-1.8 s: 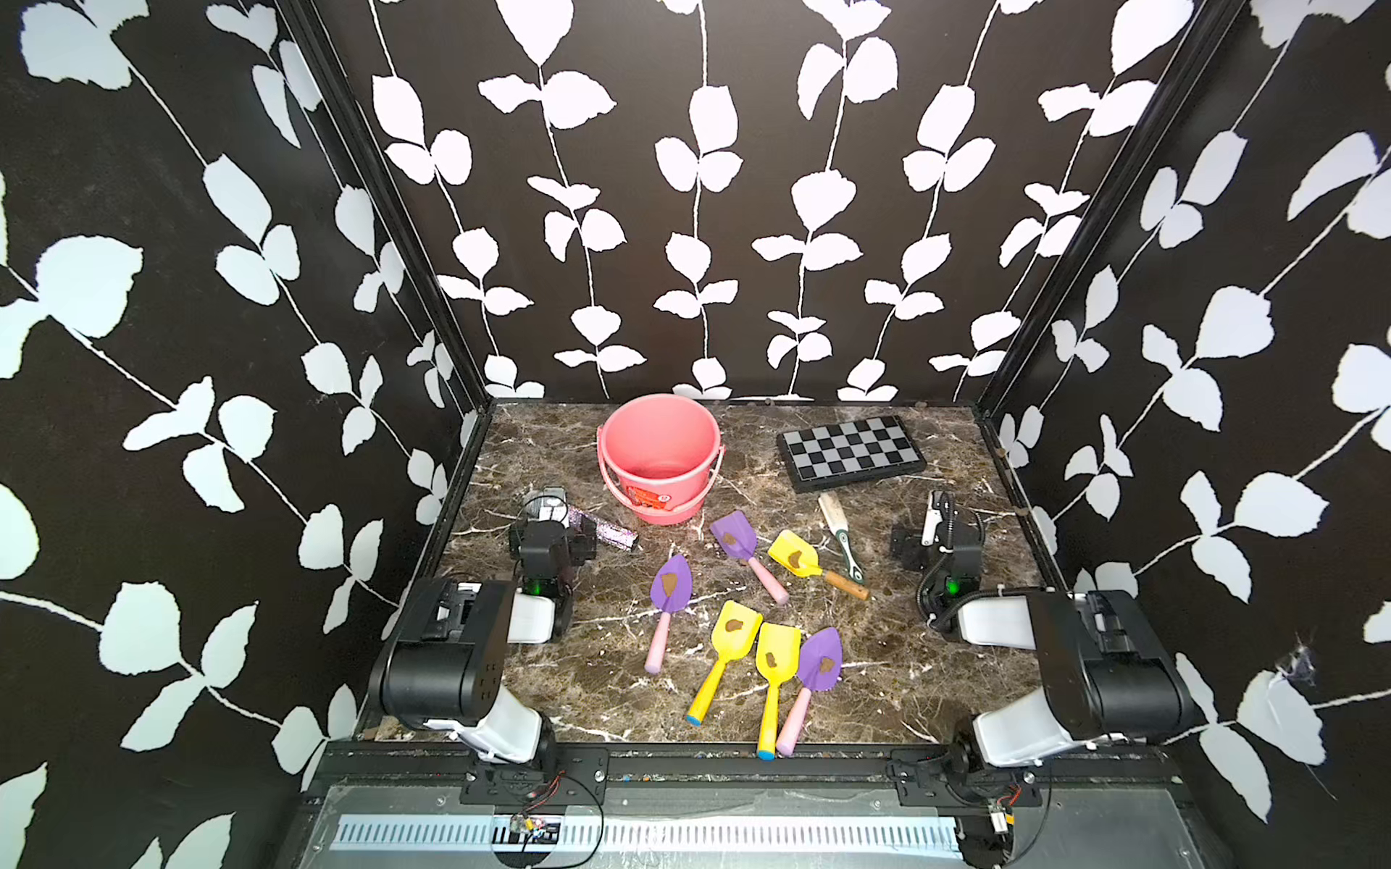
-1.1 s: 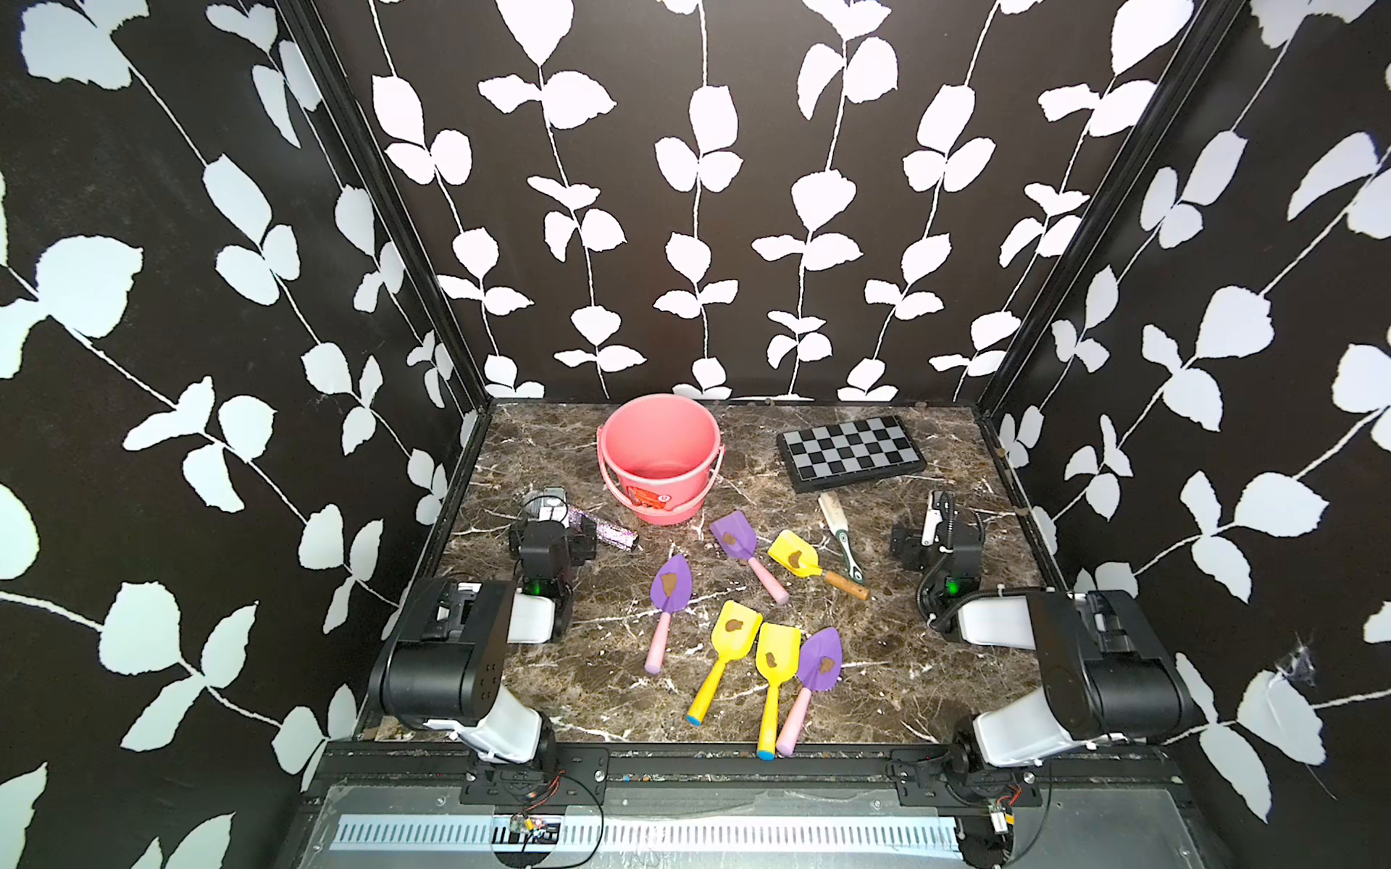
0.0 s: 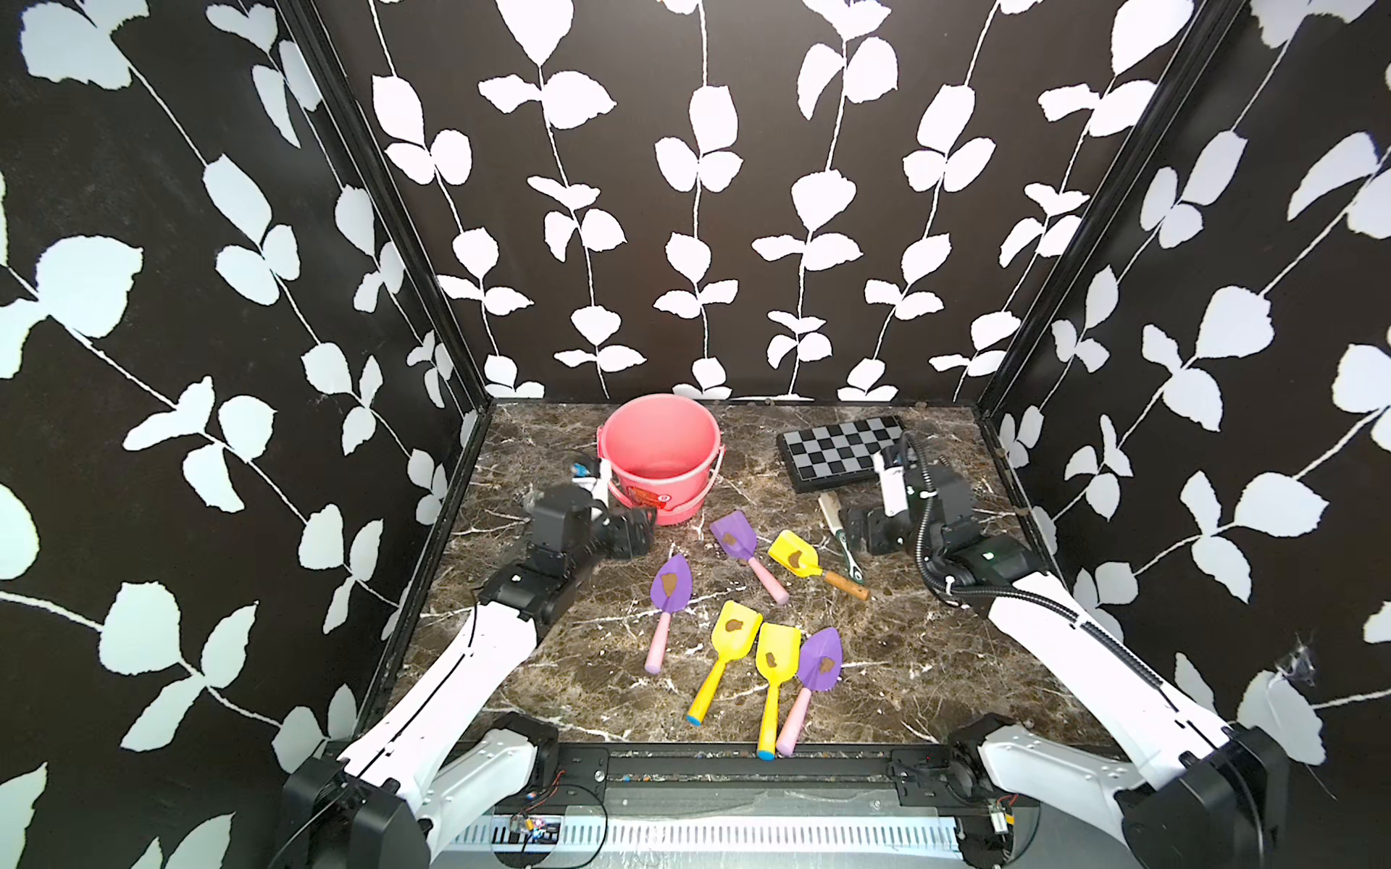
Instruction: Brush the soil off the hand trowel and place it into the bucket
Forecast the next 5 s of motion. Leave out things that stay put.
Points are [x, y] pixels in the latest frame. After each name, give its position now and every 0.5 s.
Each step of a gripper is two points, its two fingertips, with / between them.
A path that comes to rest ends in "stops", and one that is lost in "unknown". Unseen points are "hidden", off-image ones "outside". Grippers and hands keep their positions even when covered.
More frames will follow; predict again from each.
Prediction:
white and green brush: [841, 534] [841, 534] [841, 534] [848, 532] [838, 515] [787, 494] [753, 505] [745, 506] [741, 512] [735, 520] [731, 527]
left gripper: [606, 517]/[619, 526] [635, 561]/[653, 571] [657, 584]/[680, 595] [673, 565]/[697, 578] [712, 542]/[730, 554] [757, 508]/[762, 518] [753, 492]/[744, 508] [748, 487]/[730, 506] [728, 478]/[716, 500] [709, 474]/[700, 498] [699, 482]/[689, 504]
right gripper: [863, 526]/[880, 519] [856, 537]/[879, 531] [846, 545]/[871, 539] [844, 544]/[864, 539] [835, 531]/[848, 524] [788, 511]/[795, 500] [757, 520]/[762, 509] [748, 524]/[754, 513] [744, 528]/[752, 518] [740, 539]/[750, 527] [739, 543]/[749, 532]

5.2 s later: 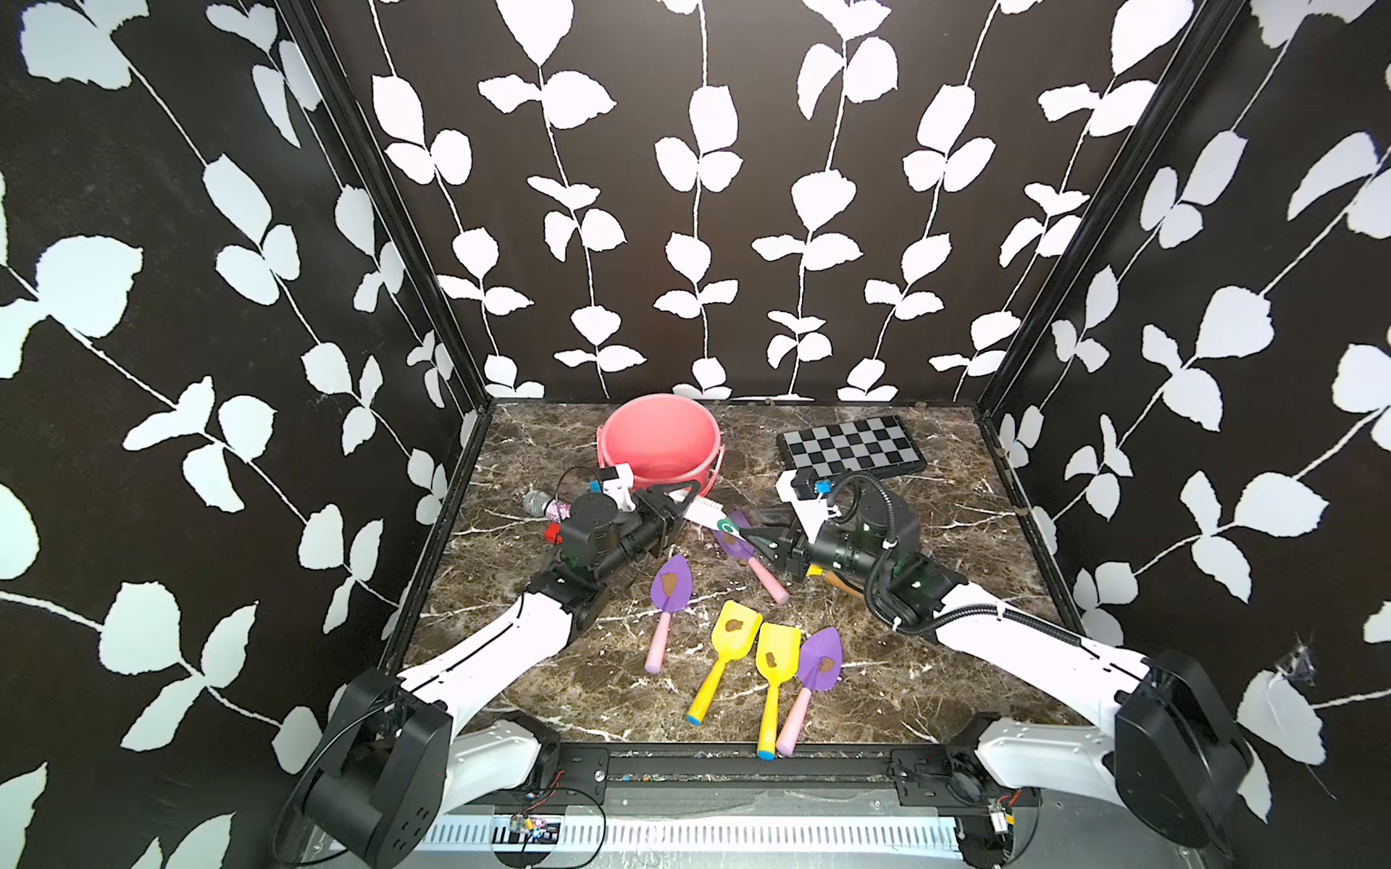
white and green brush: [730, 528] [730, 524] [728, 526] [737, 517] [797, 488] [809, 501] [813, 511] [811, 514] [796, 517] [761, 524] [724, 554]
pointed purple trowel with pink handle: [667, 608] [667, 608] [667, 608] [667, 608] [667, 608] [667, 608] [668, 608] [675, 606] [680, 596] [689, 569] [680, 576]
left gripper: [698, 484]/[687, 506] [695, 480]/[687, 504] [695, 482]/[685, 506] [691, 487]/[682, 517] [653, 593]/[675, 606] [646, 641]/[674, 650] [646, 649]/[671, 658] [653, 646]/[668, 653] [659, 630]/[672, 637] [669, 591]/[682, 600] [658, 591]/[672, 602]
right gripper: [739, 537]/[748, 528] [737, 534]/[745, 526] [735, 537]/[743, 528] [745, 526]/[754, 517] [805, 502]/[814, 494] [819, 515]/[828, 506] [821, 524]/[830, 515] [820, 527]/[828, 517] [807, 530]/[814, 519] [776, 534]/[780, 524] [735, 561]/[739, 550]

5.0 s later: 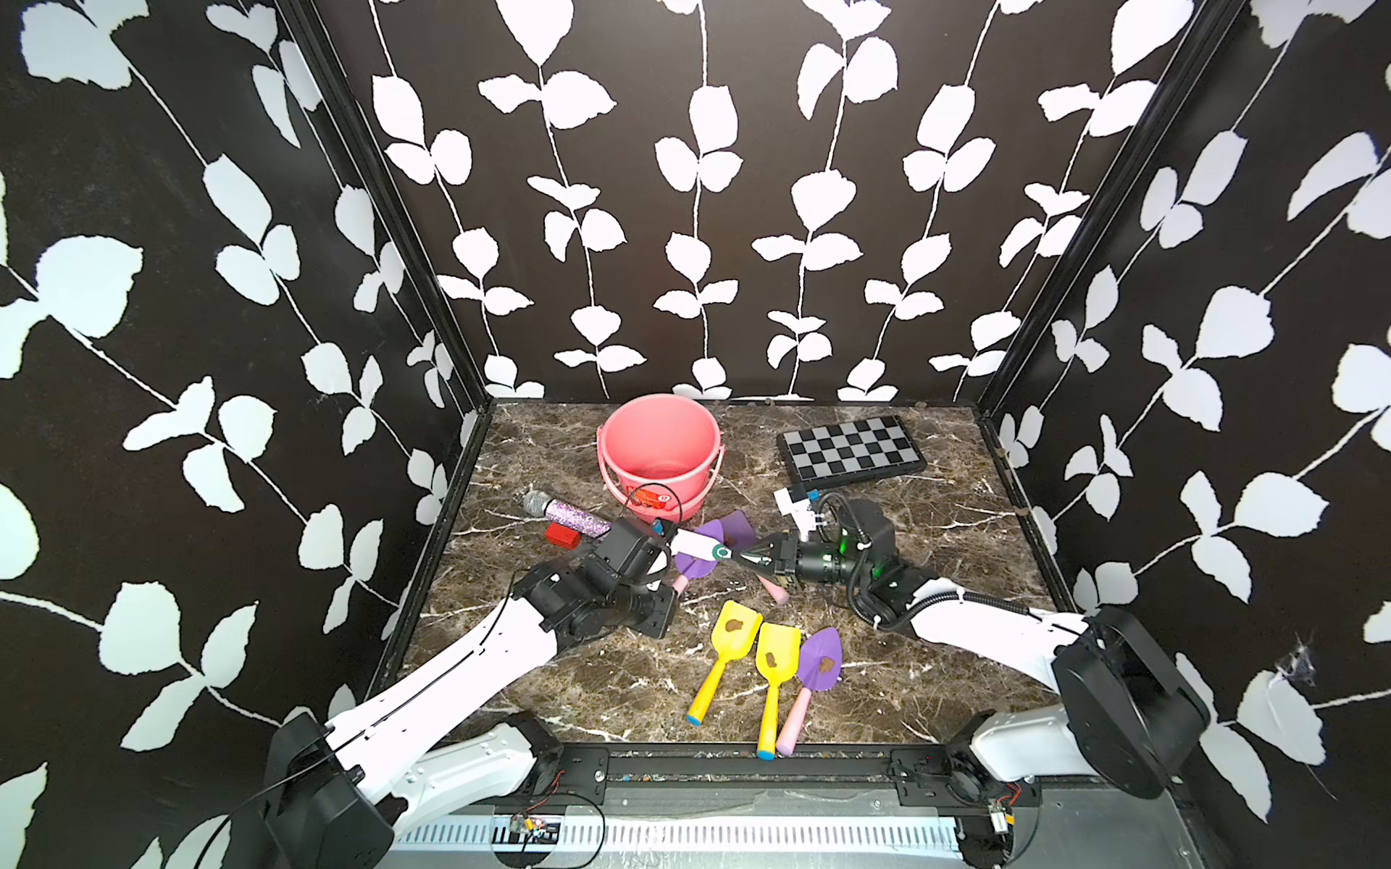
white and green brush: [724, 554] [735, 539] [737, 545] [711, 564] [733, 543] [753, 542] [776, 563] [737, 599] [716, 610] stops
right gripper: [735, 561]/[739, 550] [750, 550]/[754, 539] [750, 554]/[754, 543] [727, 571]/[731, 560] [748, 553]/[752, 543] [766, 552]/[771, 542] [789, 574]/[796, 563] [752, 609]/[757, 598] [733, 621]/[737, 610] stops

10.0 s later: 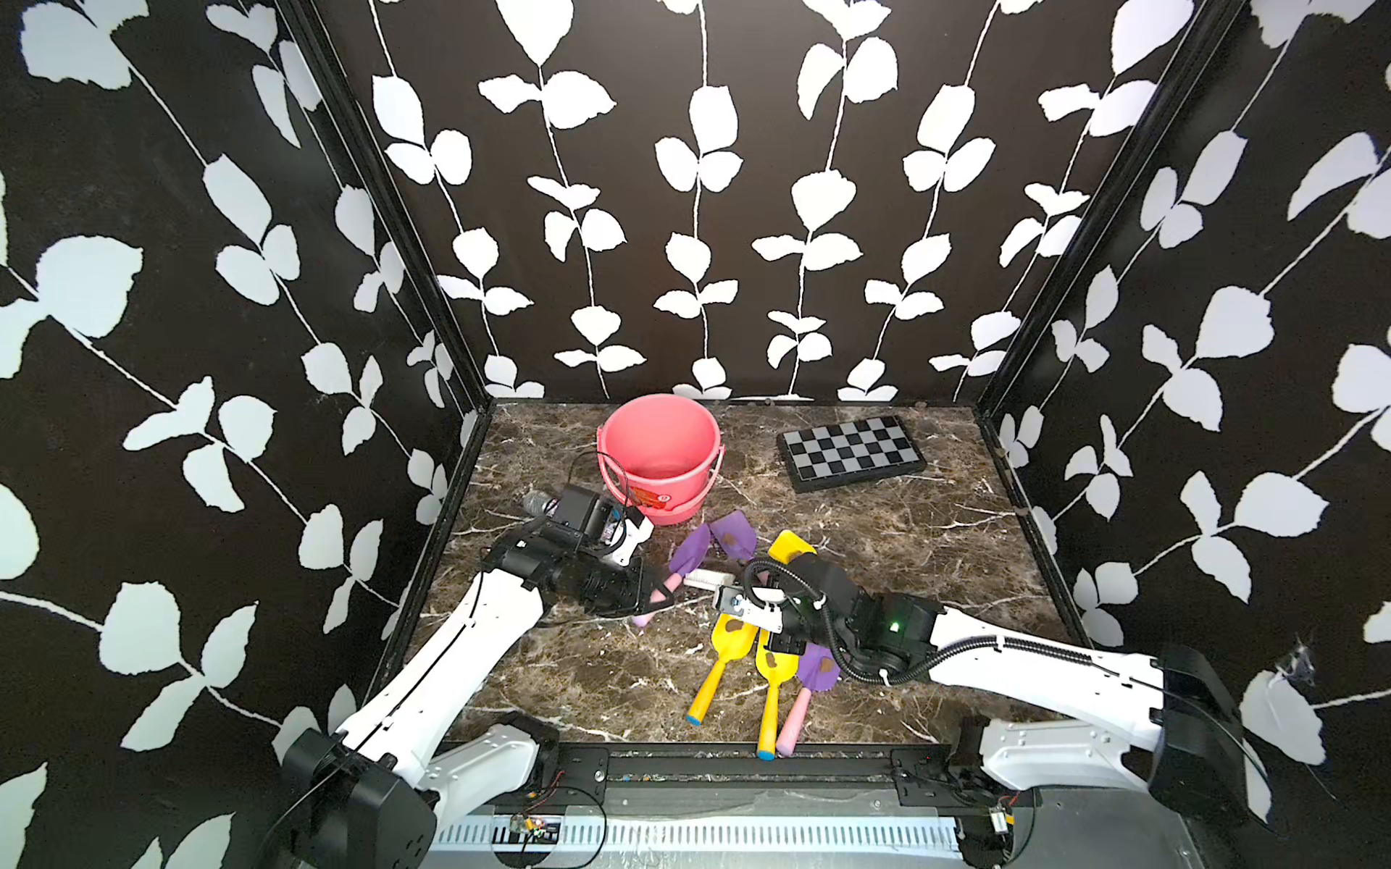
white and green brush: [739, 587] [752, 574] [730, 606] [741, 584] [724, 597] [735, 577] [749, 560] [806, 519] stops
pointed purple trowel with pink handle: [676, 574] [678, 587] [676, 591] [665, 591] [658, 593] [659, 595] [667, 577] [636, 465] [656, 432] [663, 446] [658, 458]
left gripper: [658, 589]/[672, 600] [658, 600]/[674, 615] [656, 602]/[669, 617] [648, 606]/[658, 621] [639, 606]/[650, 621] [640, 608]/[651, 623] [650, 590]/[663, 605] [619, 484]/[632, 493] [639, 444]/[653, 452] [650, 450]/[664, 458] [649, 454]/[666, 463]
right gripper: [752, 597]/[756, 587] [759, 584]/[765, 574] [741, 617]/[748, 606] [748, 595]/[754, 584] [733, 608]/[739, 597] [744, 588]/[751, 577] [758, 573]/[765, 562] [810, 532]/[819, 523] stops

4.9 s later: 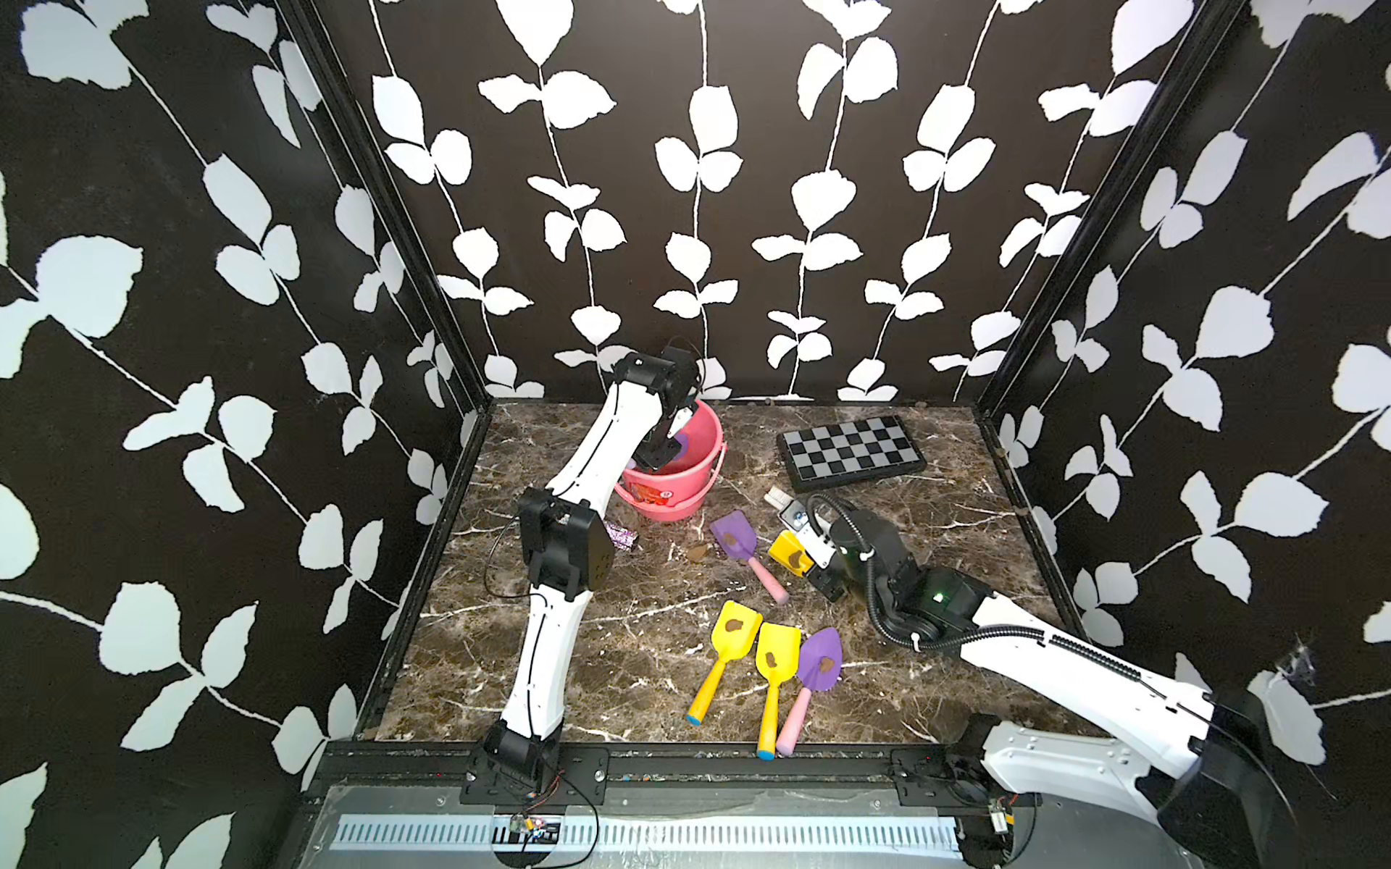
white and green brush: [802, 521] [802, 521] [815, 523] [823, 529] [829, 535] [831, 536] [833, 538] [835, 540] [833, 542] [829, 544] [817, 547]
yellow scoop with blue handle tip: [726, 656] [726, 656] [726, 656] [726, 656] [726, 656] [726, 656] [721, 639] [714, 622] stops
left gripper: [650, 454]/[665, 463] [646, 452]/[672, 465] [637, 445]/[663, 460] [664, 540]/[689, 556] [700, 658]/[722, 675] [700, 667]/[716, 680] [694, 657]/[707, 668] [688, 643]/[701, 654] stops
right gripper: [809, 534]/[817, 526] [809, 534]/[817, 526] [822, 536]/[830, 527] [829, 542]/[838, 533] [833, 548]/[842, 539] [836, 549]/[844, 540] [838, 551]/[847, 542] [839, 552]/[848, 543] [837, 553]/[846, 544] [834, 555]/[842, 546] [823, 557]/[831, 547]

